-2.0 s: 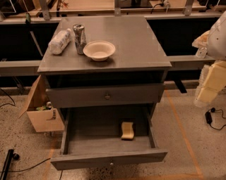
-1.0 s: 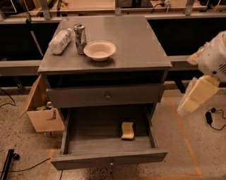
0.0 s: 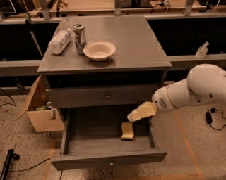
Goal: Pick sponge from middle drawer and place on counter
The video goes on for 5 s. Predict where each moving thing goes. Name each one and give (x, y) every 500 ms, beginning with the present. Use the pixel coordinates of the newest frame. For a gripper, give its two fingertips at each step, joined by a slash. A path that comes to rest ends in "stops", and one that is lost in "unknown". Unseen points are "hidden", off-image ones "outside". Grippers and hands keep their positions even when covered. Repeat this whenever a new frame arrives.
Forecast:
robot gripper: (130, 118)/(154, 93) (131, 119)/(155, 96) (134, 126)/(158, 108) (133, 126)/(155, 111) (128, 131)/(148, 119) (126, 132)/(146, 120) (121, 134)/(141, 121) (119, 137)/(136, 124) (117, 138)/(135, 126) (117, 136)/(129, 127) (119, 134)/(127, 126)

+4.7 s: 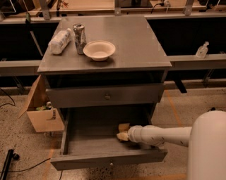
yellow sponge: (124, 132) (123, 131) (131, 127) (142, 120) (152, 104) (161, 88) (163, 83) (161, 75) (157, 56) (149, 36) (136, 24)
robot gripper: (118, 136)/(127, 128) (119, 133)/(127, 126) (128, 129)/(134, 123) (139, 121)/(145, 115) (148, 106)/(155, 100) (158, 91)/(165, 84) (160, 85)/(167, 78) (158, 78)/(165, 70) (155, 59)/(162, 51) (146, 39)/(154, 31) (133, 27)/(141, 19)

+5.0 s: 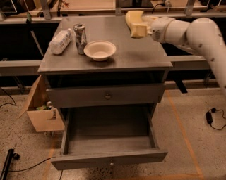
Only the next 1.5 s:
yellow sponge: (136, 24) (124, 26) (118, 28) (118, 36)
robot gripper: (133, 27)/(141, 19) (121, 28)/(129, 20) (115, 30)/(123, 22) (118, 31)/(140, 17)

